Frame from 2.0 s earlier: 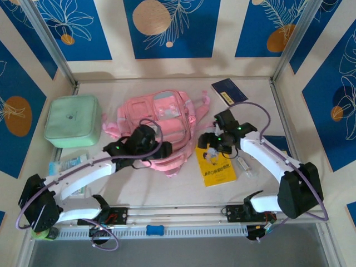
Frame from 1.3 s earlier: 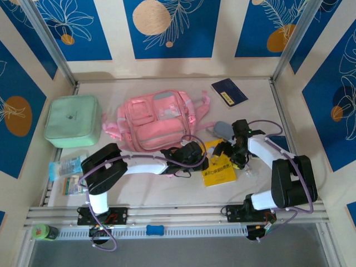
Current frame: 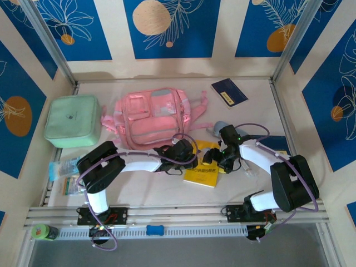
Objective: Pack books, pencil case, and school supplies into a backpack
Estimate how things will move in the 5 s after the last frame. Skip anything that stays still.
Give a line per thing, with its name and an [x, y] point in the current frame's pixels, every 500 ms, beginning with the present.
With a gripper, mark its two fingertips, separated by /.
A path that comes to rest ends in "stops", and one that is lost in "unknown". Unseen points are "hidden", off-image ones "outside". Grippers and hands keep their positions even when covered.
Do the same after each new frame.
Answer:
yellow book: [202, 164] [202, 163] [202, 163] [202, 162] [201, 159] [196, 145] [191, 135] [189, 131] [190, 127] [194, 126] [198, 126]
left gripper: [195, 163]/[195, 165] [195, 163]/[195, 165] [195, 163]/[195, 165] [195, 163]/[195, 165] [193, 160]/[193, 163] [183, 143]/[183, 150] [178, 132]/[177, 141] [180, 130]/[177, 138] [183, 127]/[181, 130] [179, 128]/[177, 132] [174, 131]/[172, 136]
right gripper: [202, 164]/[220, 171] [204, 159]/[219, 166] [207, 160]/[217, 165] [210, 161]/[215, 164] [211, 159]/[213, 161] [206, 145]/[208, 147] [203, 137]/[204, 138] [203, 136]/[204, 138] [202, 133]/[208, 143] [204, 133]/[209, 142] [207, 134]/[210, 139]

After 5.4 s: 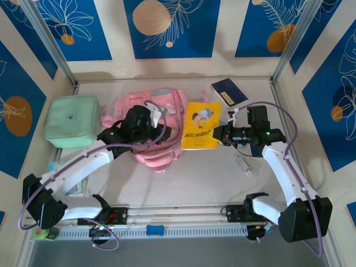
yellow book: [201, 126] [209, 133] [212, 136] [211, 136] [195, 142] [174, 135] [163, 128] [161, 127] [160, 125] [160, 123] hidden
left gripper: [170, 133]/[167, 140] [168, 142]/[164, 147] [166, 144]/[163, 148] [164, 142]/[162, 144] [164, 129]/[162, 131] [164, 123]/[163, 125] [164, 122]/[162, 124] [163, 121]/[161, 123] [161, 122]/[160, 124] [159, 126]/[157, 128] [169, 135]/[166, 138]
right gripper: [209, 134]/[210, 136] [215, 141]/[216, 143] [217, 144]/[218, 145] [217, 144]/[218, 145] [202, 148]/[203, 150] [180, 141]/[182, 142] [169, 137]/[170, 139] [166, 142]/[167, 144] [168, 143]/[169, 145] [177, 138]/[178, 140] [211, 137]/[214, 144]

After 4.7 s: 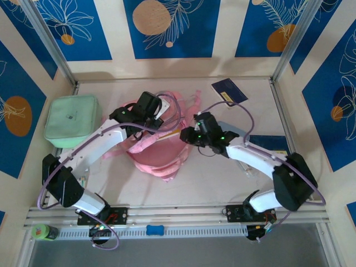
dark blue book with yellow label: [270, 147] [270, 147] [270, 147] [270, 147] [269, 137] [269, 135] [270, 135] [270, 135] [270, 136] [271, 145] [274, 151]
left gripper: [157, 127]/[156, 129] [177, 140]/[173, 143] [194, 149]/[191, 153] [209, 156]/[207, 157] [209, 156]/[207, 157] [210, 155]/[209, 156] [211, 154]/[209, 155] [208, 153]/[207, 154] [205, 153]/[203, 155] [208, 152]/[206, 154] [213, 151]/[211, 153]
right gripper: [181, 136]/[182, 139] [231, 137]/[235, 148] [261, 140]/[266, 157] [261, 147]/[265, 166] [262, 141]/[265, 150] [265, 142]/[267, 150] [262, 134]/[266, 144] [252, 118]/[260, 128] [248, 115]/[259, 124] [249, 129]/[260, 140] [266, 137]/[273, 151]

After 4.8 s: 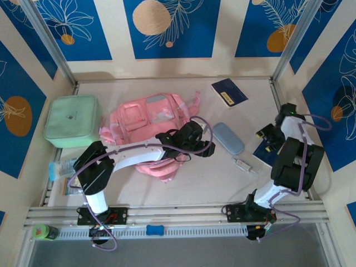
dark blue book with yellow label: [274, 151] [274, 151] [264, 144] [237, 137] [237, 137] [235, 136] [231, 135] [230, 135] [230, 135] stops
blue-gray pencil case: [229, 139] [229, 139] [228, 139] [210, 136] [208, 136] [207, 136] [203, 137] stops
left gripper: [210, 152]/[209, 154] [216, 151]/[215, 152] [217, 151]/[215, 152] [223, 143]/[222, 145] [231, 129]/[230, 131] [230, 133]/[229, 135] [225, 135]/[224, 137] stops
right gripper: [258, 135]/[268, 150] [278, 140]/[281, 152] [264, 137]/[271, 147] [237, 135]/[251, 145] [247, 133]/[259, 147] [240, 133]/[248, 146] [238, 133]/[243, 143] [237, 134]/[244, 145] [235, 136]/[241, 144] [237, 133]/[241, 138] [239, 131]/[241, 133]

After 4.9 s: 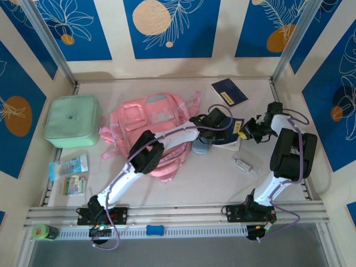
dark blue book with yellow label: [228, 133] [233, 128] [220, 112] [210, 110] [200, 109] [190, 107] [193, 109] [196, 111] [206, 122] [212, 126] [211, 128]
left gripper: [224, 136]/[222, 138] [224, 128]/[223, 131] [196, 115]/[195, 121] [193, 113]/[192, 118] [190, 110]/[189, 114] [186, 108]/[185, 110] [180, 115]/[179, 120] [174, 123]/[172, 130] [169, 145]/[165, 151] [170, 150]/[166, 155] [169, 140]/[167, 143]
right gripper: [238, 133]/[240, 135] [242, 125]/[244, 127] [232, 109]/[234, 111] [220, 111]/[225, 116] [209, 113]/[215, 122] [197, 115]/[206, 127] [199, 118]/[205, 125] [201, 121]/[203, 123] [210, 131]/[211, 133] [215, 135]/[216, 137] [215, 137]/[216, 138]

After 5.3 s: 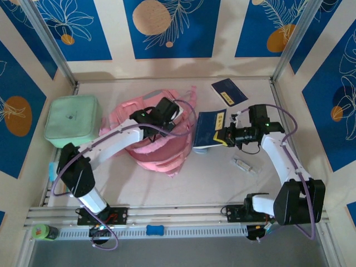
dark blue book with yellow label: [210, 129] [178, 140] [164, 127] [162, 129] [161, 126] [159, 122] hidden hidden hidden hidden hidden
left gripper: [169, 133]/[167, 135] [166, 121]/[165, 123] [166, 121]/[164, 122] [164, 119]/[162, 121] [164, 119]/[162, 121] [167, 122]/[164, 125] [173, 128]/[169, 134] [177, 130]/[174, 134] [178, 130]/[176, 133] stops
right gripper: [214, 138]/[215, 140] [181, 146]/[182, 147] [166, 131]/[173, 136] [170, 140]/[176, 144] [167, 143]/[169, 145] [182, 132]/[183, 134] [207, 120]/[209, 121] [217, 110]/[219, 112] [220, 107]/[222, 108] [222, 106]/[225, 108] [223, 106]/[225, 108]

